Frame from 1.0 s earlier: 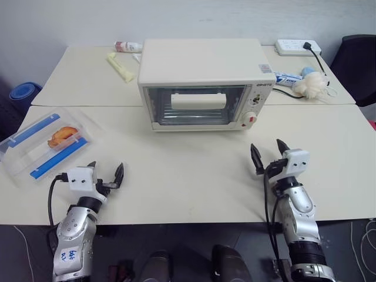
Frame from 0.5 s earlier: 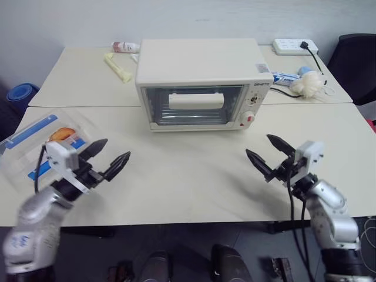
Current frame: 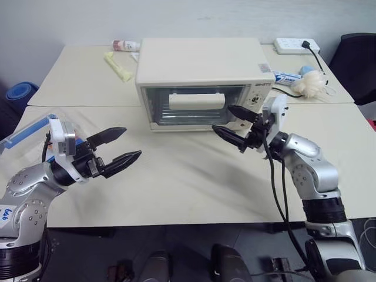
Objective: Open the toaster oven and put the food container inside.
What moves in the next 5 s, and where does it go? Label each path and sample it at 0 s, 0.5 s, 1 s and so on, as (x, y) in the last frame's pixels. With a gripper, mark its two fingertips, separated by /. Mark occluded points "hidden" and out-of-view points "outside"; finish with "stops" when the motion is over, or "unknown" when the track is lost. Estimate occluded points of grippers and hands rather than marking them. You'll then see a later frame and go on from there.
glass oven door with white handle: (193, 106) (194, 124) (194, 129) (196, 146) (193, 151) (194, 152) (189, 153) (186, 153) (186, 153) (189, 152) (190, 152)
clear food container with blue clips: (43, 146) (42, 147) (41, 147) (44, 146) (43, 147) (44, 147) (38, 150) (31, 153) (32, 146) (107, 135) (181, 135)
left gripper: (126, 129)/(142, 151) (122, 132)/(137, 150) (142, 108)/(143, 110) (160, 140)/(161, 143) (153, 150)/(159, 156) outside outside (6, 171)/(6, 174) (3, 166)/(5, 169) (73, 139)/(70, 152) (146, 135)/(145, 147)
right gripper: (212, 126)/(227, 107) (203, 155)/(220, 130) (203, 164)/(217, 139) (239, 188)/(250, 163) (231, 166)/(243, 139) (211, 163)/(221, 132) (201, 176)/(207, 142) (199, 174)/(207, 141) (202, 172)/(210, 140) (226, 174)/(237, 146) (236, 178)/(251, 150)

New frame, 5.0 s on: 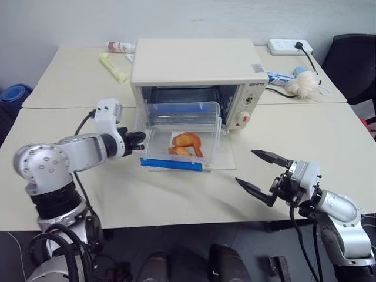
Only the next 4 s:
glass oven door with white handle: (190, 152) (192, 152) (191, 152) (189, 152) (187, 152) (184, 152) (187, 152) (184, 142) (186, 106)
clear food container with blue clips: (181, 135) (189, 129) (187, 132) (186, 121) (185, 111) (183, 105) stops
left gripper: (146, 135)/(145, 147) (162, 129)/(162, 133) (126, 162)/(131, 166) (143, 147)/(146, 150) (159, 133)/(161, 135) (159, 136)/(160, 143) (122, 162)/(126, 195) (111, 147)/(119, 173) (85, 132)/(106, 148)
right gripper: (236, 178)/(251, 150) (237, 177)/(256, 151) (230, 184)/(237, 166) (221, 161)/(226, 149) (212, 137)/(215, 132) (213, 138)/(214, 136) (239, 164)/(240, 162) (229, 148)/(230, 145) (235, 107)/(238, 102)

